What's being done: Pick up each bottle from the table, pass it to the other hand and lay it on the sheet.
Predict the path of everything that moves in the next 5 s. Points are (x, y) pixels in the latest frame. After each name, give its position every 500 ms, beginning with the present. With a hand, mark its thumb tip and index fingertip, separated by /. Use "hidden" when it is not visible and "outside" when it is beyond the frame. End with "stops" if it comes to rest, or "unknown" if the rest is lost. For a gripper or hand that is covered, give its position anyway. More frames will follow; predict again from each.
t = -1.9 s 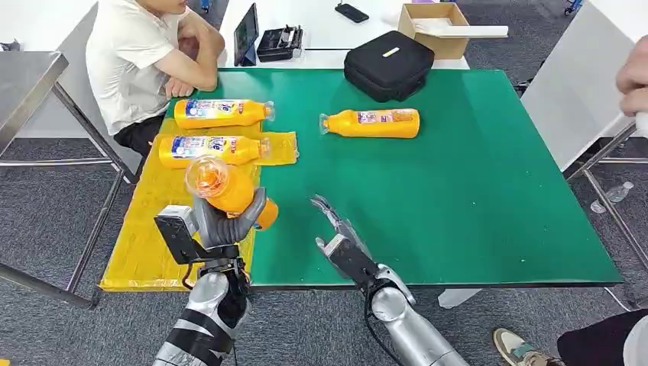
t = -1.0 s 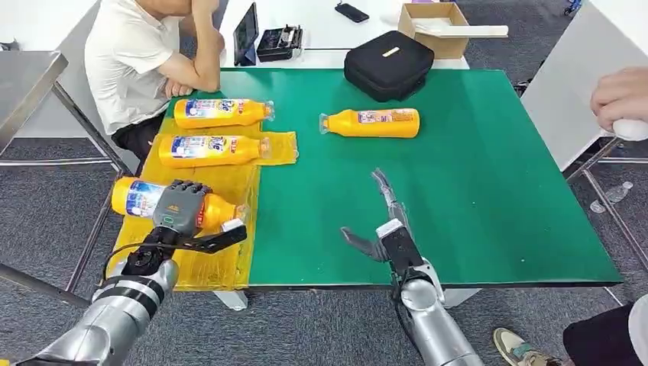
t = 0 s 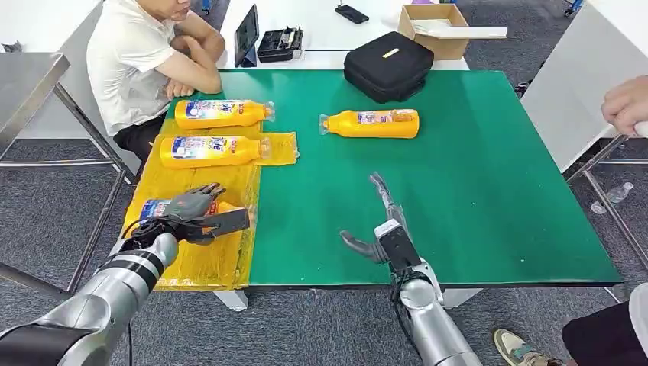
orange detergent bottle: (186, 217) (186, 217) (188, 218) (188, 220) (188, 220) (188, 219) (188, 219) (191, 213) (207, 180) (210, 165) (211, 157)
orange detergent bottle: (373, 123) (373, 123) (373, 123) (373, 123) (373, 123) (377, 150) (384, 196) (388, 209) stops
orange detergent bottle: (213, 151) (213, 151) (213, 151) (213, 151) (213, 151) (213, 151) (213, 151) (213, 150) (213, 147) (215, 139) (216, 131)
left robot hand: (214, 239)/(222, 186) (215, 240)/(225, 188) (241, 233)/(253, 181) (259, 230)/(266, 176) (283, 233)/(280, 172) (307, 242)/(283, 174) (313, 243)/(270, 178) (311, 236)/(265, 172) (318, 234)/(272, 170) (320, 233)/(276, 170) (322, 232)/(279, 171)
right robot hand: (340, 233)/(370, 176) (340, 234)/(370, 178) (348, 237)/(379, 183) (353, 240)/(385, 187) (370, 236)/(406, 190) (400, 226)/(438, 183) (412, 228)/(438, 178) (403, 234)/(425, 188) (383, 229)/(396, 181) (377, 228)/(387, 181) (378, 228)/(389, 183)
seated person's left-in-image hand: (185, 26)/(178, 20) (186, 25)/(180, 19) (186, 25)/(180, 19) (199, 21)/(204, 18) (253, 56)/(269, 54) (323, 145)/(342, 143) (311, 190)/(330, 191) (272, 183)/(290, 186) (249, 150)/(257, 172) (225, 75)/(234, 85) (203, 9)/(214, 4)

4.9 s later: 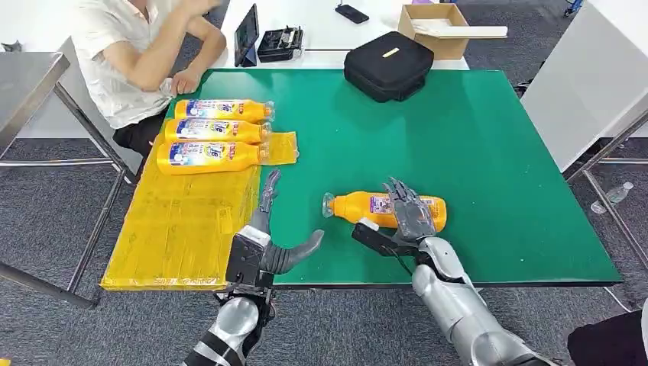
orange detergent bottle: (388, 210) (392, 207) (396, 203) (394, 198) (393, 190) (377, 183) (338, 170) (309, 180) (279, 190) (268, 191) (266, 193)
left robot hand: (322, 232)/(278, 170) (321, 233)/(279, 173) (320, 234)/(279, 177) (322, 235)/(282, 179) (320, 233)/(280, 180) (312, 226)/(275, 181) (305, 220)/(275, 184) (302, 208)/(267, 170) (298, 197)/(259, 156) (294, 188)/(259, 157) (290, 187)/(258, 168)
right robot hand: (376, 228)/(385, 183) (389, 225)/(404, 181) (403, 222)/(422, 179) (404, 219)/(416, 182) (409, 216)/(415, 183) (393, 213)/(397, 177) (354, 201)/(354, 161) (328, 212)/(327, 170) (302, 223)/(300, 180) (290, 225)/(290, 183) (290, 231)/(292, 184)
seated person's left-in-image hand: (206, 6)/(219, 1) (194, 18)/(197, 18) (183, 30)/(176, 35) (191, 42)/(186, 46) stops

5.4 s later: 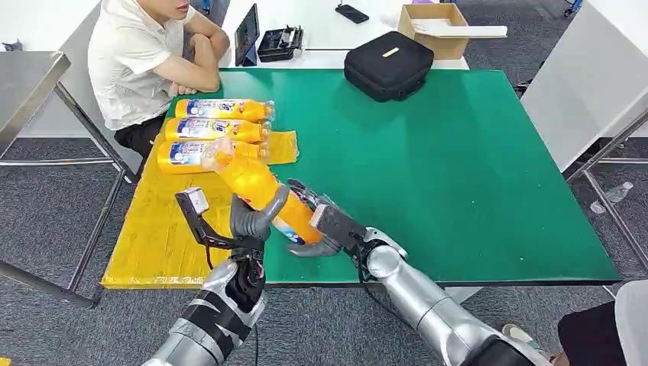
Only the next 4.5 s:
orange detergent bottle: (265, 193) (222, 181) (198, 177) (217, 214) (217, 221) (220, 214) (221, 213) (223, 212) (225, 211) (225, 222)
left robot hand: (286, 187)/(255, 169) (248, 182)/(210, 168) (210, 192)/(186, 157) (232, 227)/(233, 191) (234, 239)/(241, 200) (237, 237)/(246, 191) (239, 236)/(247, 194) (240, 236)/(249, 194) (255, 232)/(263, 176) (266, 231)/(271, 169)
right robot hand: (289, 249)/(289, 181) (302, 258)/(304, 191) (307, 263)/(313, 196) (306, 264)/(310, 196) (306, 265)/(310, 196) (306, 266)/(310, 196) (309, 262)/(313, 194) (311, 262)/(316, 195) (311, 266)/(319, 200) (312, 264)/(324, 199)
operator's hand: outside (644, 109)/(637, 101) (636, 129)/(624, 107) (628, 148)/(610, 127) (612, 172)/(586, 150) (610, 182)/(582, 160) outside outside outside outside

